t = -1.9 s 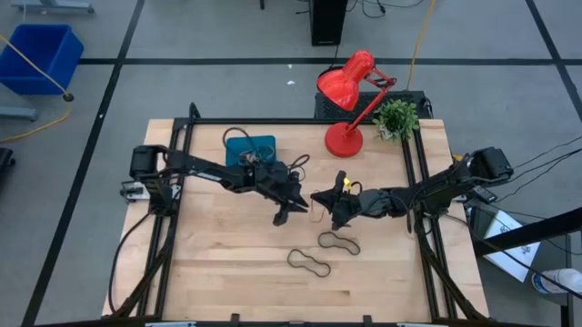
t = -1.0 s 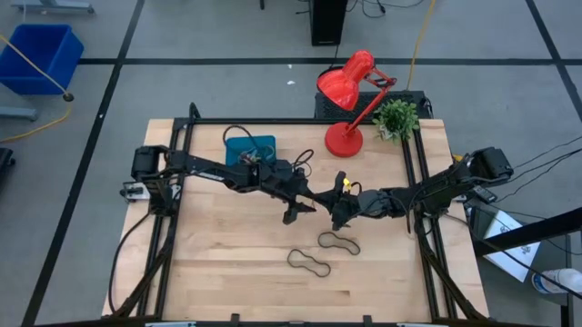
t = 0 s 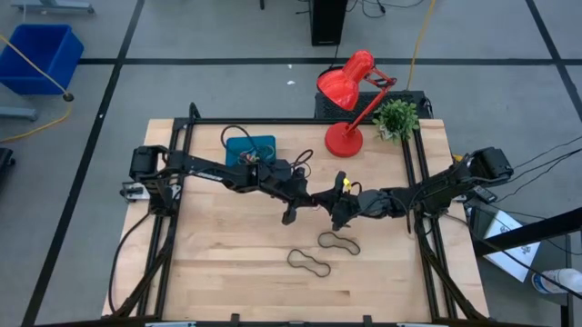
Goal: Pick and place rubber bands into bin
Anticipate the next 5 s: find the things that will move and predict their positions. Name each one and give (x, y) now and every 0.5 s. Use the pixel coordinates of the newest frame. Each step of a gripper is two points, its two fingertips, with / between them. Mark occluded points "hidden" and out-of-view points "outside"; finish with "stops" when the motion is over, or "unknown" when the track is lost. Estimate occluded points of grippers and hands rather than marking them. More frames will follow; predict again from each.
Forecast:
thin red rubber band: (314, 205) hidden hidden hidden hidden (251, 161) stops
robot's left gripper: (317, 205)/(317, 205) (309, 194)/(309, 194) (269, 150)/(269, 150) (256, 138)/(256, 138) (255, 147)/(255, 148) (254, 146)/(256, 150) (258, 144)/(261, 152) (273, 146)/(276, 154) stops
robot's right gripper: (311, 197)/(311, 195) (312, 197)/(314, 187) (313, 197)/(314, 187) (313, 197)/(315, 187) (313, 197)/(315, 188) (313, 197)/(315, 188) (322, 224)/(321, 213) (339, 236)/(339, 227) (341, 242)/(342, 233) (340, 242)/(341, 233) (343, 237)/(343, 236)

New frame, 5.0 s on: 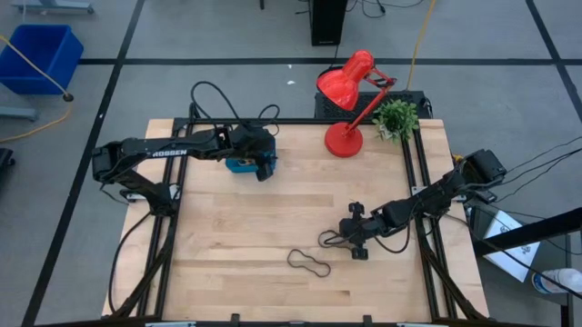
black rubber band: (339, 241) (336, 238) (323, 224) (306, 202) (278, 184) (254, 161) (253, 156) stops
robot's left gripper: (274, 149)/(277, 158) (274, 149)/(277, 158) (276, 150)/(279, 159) (280, 150)/(281, 160) (273, 159)/(273, 170) (265, 161)/(265, 173) (260, 155)/(261, 166) (259, 156)/(259, 168) stops
robot's right gripper: (343, 237)/(343, 236) (336, 232)/(336, 232) (321, 211)/(321, 211) (307, 186)/(307, 186) (274, 159)/(274, 159) (259, 141)/(259, 141) (253, 137)/(253, 137) (253, 139)/(253, 136) (256, 140)/(258, 131) (260, 150)/(262, 141) (263, 159)/(265, 149)

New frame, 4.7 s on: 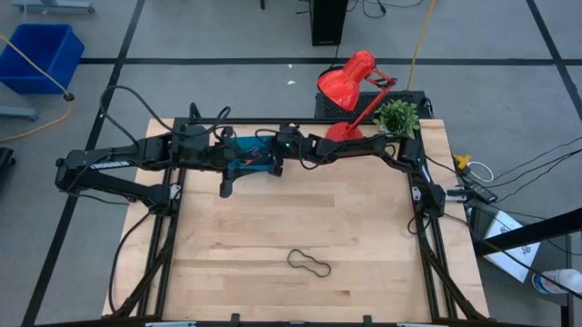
black rubber band: (309, 263) (309, 263) (309, 263) (309, 263) (309, 263) (302, 255) (285, 234) (267, 212) (260, 191) (256, 170) (253, 157)
robot's left gripper: (258, 158)/(258, 170) (259, 164)/(259, 175) (276, 197)/(272, 208) (298, 229)/(294, 239) (299, 243)/(296, 253) (295, 246)/(292, 255) (293, 250)/(293, 251) (280, 210)/(280, 210) (263, 156)/(263, 156) (256, 132)/(256, 132) (254, 141)/(254, 142)
robot's right gripper: (261, 152)/(264, 143) (275, 179)/(274, 168) (312, 200)/(314, 188) (324, 201)/(327, 190) (325, 200)/(327, 189) (325, 200)/(327, 189) (325, 200)/(327, 189) (324, 200)/(327, 188) (328, 196)/(330, 185) (333, 192)/(336, 181) (334, 193)/(336, 182)

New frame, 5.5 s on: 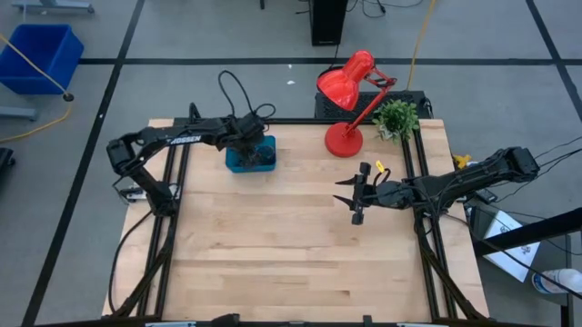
robot's left gripper: (251, 146)/(252, 149) (248, 144)/(251, 153) (239, 141)/(243, 153) (227, 155)/(231, 166) (228, 157)/(231, 167) (225, 158)/(227, 168) stops
robot's right gripper: (334, 193)/(336, 182) (335, 193)/(337, 182) (353, 197)/(354, 186) (361, 193)/(362, 183) (363, 191)/(363, 182) (366, 191)/(366, 181) stops

